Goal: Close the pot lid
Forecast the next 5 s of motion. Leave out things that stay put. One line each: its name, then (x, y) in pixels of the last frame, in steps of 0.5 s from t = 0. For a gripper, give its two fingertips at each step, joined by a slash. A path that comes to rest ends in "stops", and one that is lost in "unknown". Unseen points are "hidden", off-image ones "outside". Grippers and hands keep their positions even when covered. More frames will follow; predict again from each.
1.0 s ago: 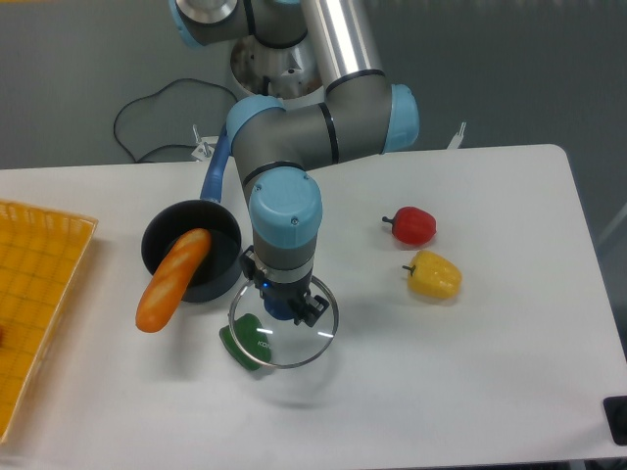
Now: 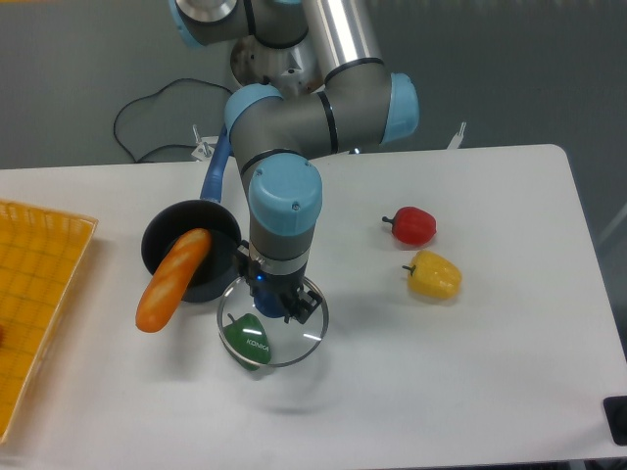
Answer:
glass pot lid with blue knob: (272, 319) (248, 305) (218, 282) (192, 261) (182, 253) (182, 252) (178, 254) (177, 249) (183, 240) (184, 240) (173, 241)
gripper: (283, 313)/(262, 297) (261, 301)/(241, 284) (227, 275)/(209, 257) (200, 255)/(183, 236) (189, 246)/(173, 228) (190, 246)/(174, 227) (183, 253)/(170, 234) (182, 247)/(169, 228) (187, 234)/(176, 215) (188, 235)/(177, 216) (179, 237)/(168, 218)

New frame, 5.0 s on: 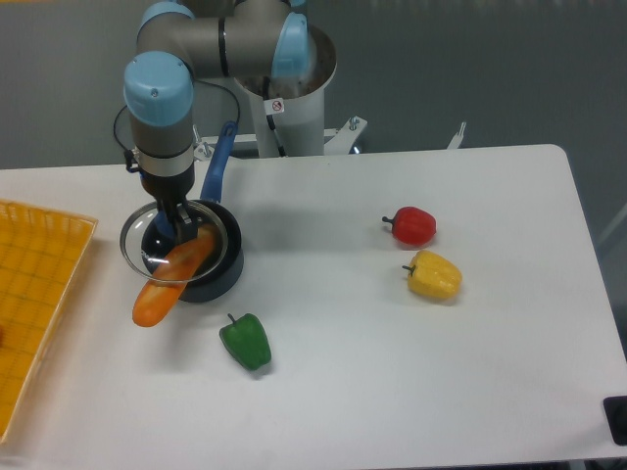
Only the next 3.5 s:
gripper: (179, 237)/(168, 218) (181, 235)/(171, 216) (186, 233)/(177, 215) (187, 234)/(178, 215) (190, 238)/(180, 218) (193, 241)/(179, 215) (198, 245)/(177, 205) (210, 257)/(185, 217)

